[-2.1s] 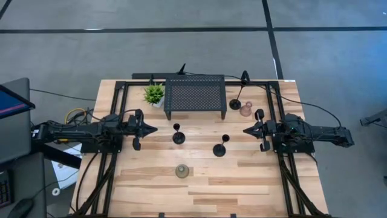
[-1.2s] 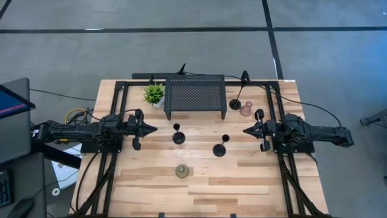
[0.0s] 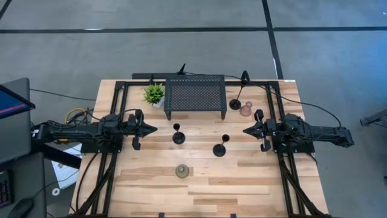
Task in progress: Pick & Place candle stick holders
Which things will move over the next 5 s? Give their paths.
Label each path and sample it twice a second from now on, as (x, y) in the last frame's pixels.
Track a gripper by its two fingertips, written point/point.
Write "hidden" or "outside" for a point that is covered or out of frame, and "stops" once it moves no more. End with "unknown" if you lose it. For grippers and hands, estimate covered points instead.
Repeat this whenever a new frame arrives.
tall black candlestick holder: (238, 96) (238, 96) (238, 96) (238, 96) (238, 96) (238, 96) (238, 96) (238, 96) (238, 96) (238, 92) (239, 77)
robot's right gripper: (243, 131)/(243, 131) (243, 130)/(243, 130) (244, 117)/(244, 117) (244, 112)/(244, 112) (240, 109)/(240, 109) (239, 104)/(244, 101) (236, 96)/(245, 93) (234, 92)/(242, 90) (237, 91)/(239, 91) (238, 89)/(239, 89) (239, 71)/(239, 71)

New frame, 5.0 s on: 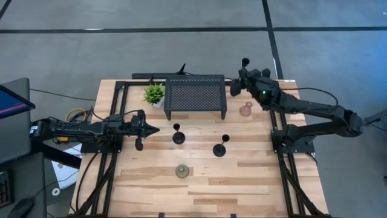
tall black candlestick holder: (239, 77) (220, 71) (214, 68) (215, 70) stops
robot's right gripper: (239, 71)/(239, 71) (218, 66)/(218, 66) (212, 65)/(212, 65) (213, 65)/(213, 65) (213, 67)/(213, 67) (213, 68)/(214, 67) (210, 73)/(215, 68) (227, 81)/(233, 73) (250, 110)/(252, 104) (249, 132)/(249, 132) (241, 142)/(241, 142)

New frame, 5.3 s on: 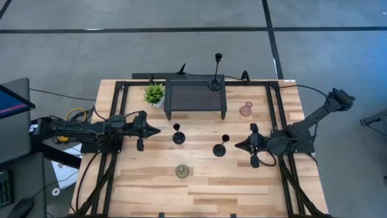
medium black candlestick holder: (221, 146) (221, 146) (221, 146) (221, 146) (222, 146) (222, 134) (221, 113) (218, 99) (216, 88) stops
robot's right gripper: (235, 146)/(235, 146) (229, 150)/(229, 147) (223, 151)/(224, 141) (218, 150)/(220, 141) (219, 145)/(219, 143) (222, 132)/(222, 132) (219, 109)/(219, 109) (220, 91)/(220, 91) (214, 83)/(214, 83) stops

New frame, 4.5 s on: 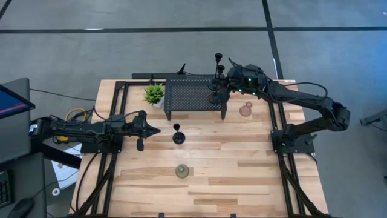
robot's right gripper: (215, 80)/(215, 80) (215, 82)/(215, 82) (214, 85)/(215, 83) (218, 87)/(222, 79) (238, 102)/(241, 97) (249, 122)/(251, 119) (252, 124)/(255, 121) (246, 118)/(253, 114) (244, 111)/(253, 107) (239, 108)/(249, 105) (243, 106)/(249, 104)

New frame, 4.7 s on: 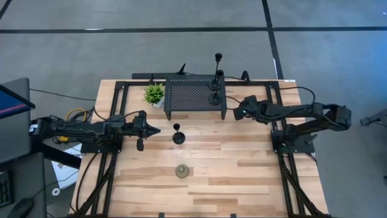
pink glass candlestick holder: hidden hidden hidden (244, 114) (227, 121) (208, 122) hidden hidden hidden hidden hidden
robot's right gripper: (241, 107)/(250, 105) (243, 106)/(247, 104) (245, 109)/(249, 108) (242, 112)/(245, 110) (225, 120)/(229, 117) (205, 124)/(208, 120) (193, 113)/(197, 109) (190, 103)/(194, 100) (190, 100)/(194, 98) stops

